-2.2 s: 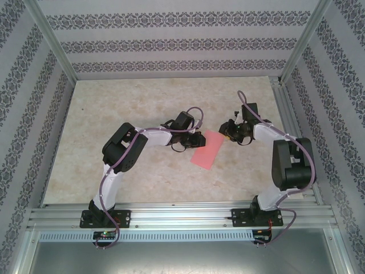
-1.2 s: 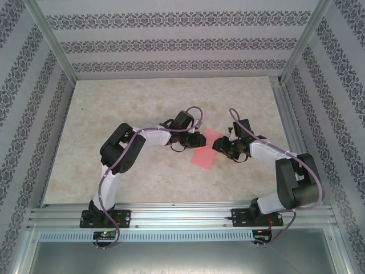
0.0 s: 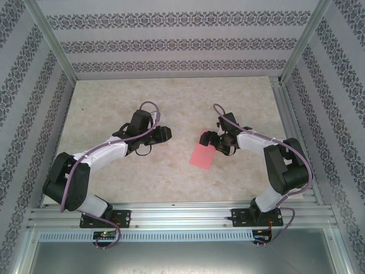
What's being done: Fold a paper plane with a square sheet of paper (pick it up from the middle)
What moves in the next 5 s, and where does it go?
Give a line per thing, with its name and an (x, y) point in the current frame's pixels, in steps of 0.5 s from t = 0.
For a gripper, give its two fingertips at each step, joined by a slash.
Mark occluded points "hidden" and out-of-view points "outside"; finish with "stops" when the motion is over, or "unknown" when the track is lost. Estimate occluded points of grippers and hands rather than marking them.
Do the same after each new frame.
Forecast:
pink folded paper: (206, 150) (200, 150) (196, 150) stops
robot's left gripper: (166, 136)/(171, 134) (161, 139)/(166, 137) (156, 140)/(162, 138) (154, 141)/(160, 138) (151, 145)/(156, 142) stops
robot's right gripper: (202, 143)/(215, 149) (194, 141)/(209, 146) (188, 140)/(203, 144) (191, 146)/(205, 142) (187, 168)/(196, 162) (185, 170)/(193, 165) (187, 171)/(194, 167) (189, 170)/(193, 167) (191, 166)/(194, 164) (190, 165)/(192, 164) (191, 164)/(191, 164)

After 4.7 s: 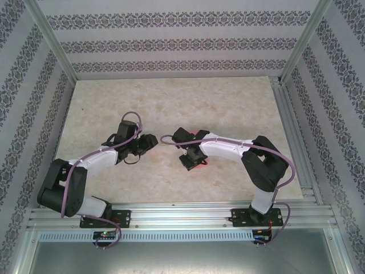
robot's left gripper: (152, 147)/(157, 142) (155, 147)/(160, 143) (172, 146)/(179, 142) (183, 146)/(190, 141) (186, 153)/(194, 145) (188, 156)/(195, 147) (191, 154)/(196, 147) stops
robot's right gripper: (190, 165)/(191, 164) (192, 162)/(192, 162) (199, 157)/(199, 157) (202, 155)/(202, 155) (201, 155)/(201, 155) (201, 155)/(201, 155) (198, 157)/(201, 156) (195, 158)/(202, 157) (190, 166)/(200, 160) (190, 169)/(200, 161) (192, 162)/(196, 160)

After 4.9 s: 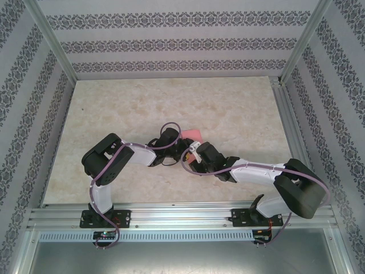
pink folded paper: (194, 149) (195, 148) (194, 147) (182, 146) (171, 155) (175, 155) (189, 152) (197, 153) (197, 151) stops
robot's left gripper: (192, 153)/(196, 147) (191, 153)/(196, 146) (171, 140)/(179, 131) (141, 135)/(150, 125) (141, 142)/(149, 135) (142, 146)/(150, 139) (148, 145)/(156, 138) (157, 145)/(165, 139) (179, 146)/(185, 143) (189, 148)/(194, 147) (175, 138)/(180, 136)
robot's right gripper: (192, 164)/(197, 160) (193, 160)/(193, 160) (193, 153)/(193, 153) (181, 137)/(181, 137) (177, 158)/(177, 158) (174, 159)/(174, 159) (195, 147)/(195, 147) (194, 157)/(194, 157) (201, 156)/(201, 156) (202, 155)/(202, 155) (188, 155)/(188, 155)

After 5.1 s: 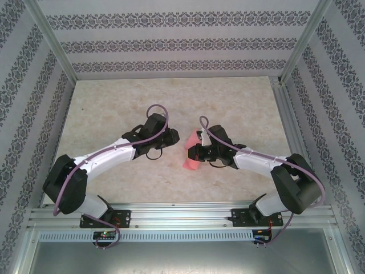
pink folded paper: (194, 150) (187, 146) (180, 145) (176, 149) (177, 149) (177, 147) (177, 146) (177, 145) stops
robot's left gripper: (172, 139)/(177, 137) (170, 141)/(175, 139) (150, 133)/(155, 131) (157, 145)/(161, 143) (161, 146)/(165, 145) (166, 153)/(168, 153) stops
robot's right gripper: (187, 155)/(187, 155) (195, 143)/(195, 143) (181, 143)/(181, 143) (177, 155)/(177, 155) (176, 152)/(176, 152) (179, 153)/(179, 153) (178, 151)/(178, 151) (180, 147)/(180, 147) stops

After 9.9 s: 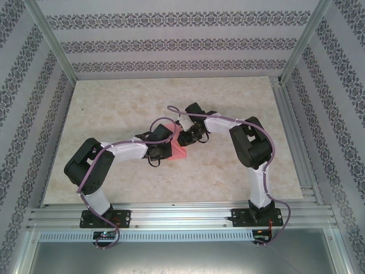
robot's left gripper: (166, 155)/(167, 155) (166, 155)/(167, 155) (168, 150)/(169, 150) (176, 146)/(177, 146) (176, 149)/(176, 149) (176, 149)/(176, 149) (178, 147)/(179, 147) stops

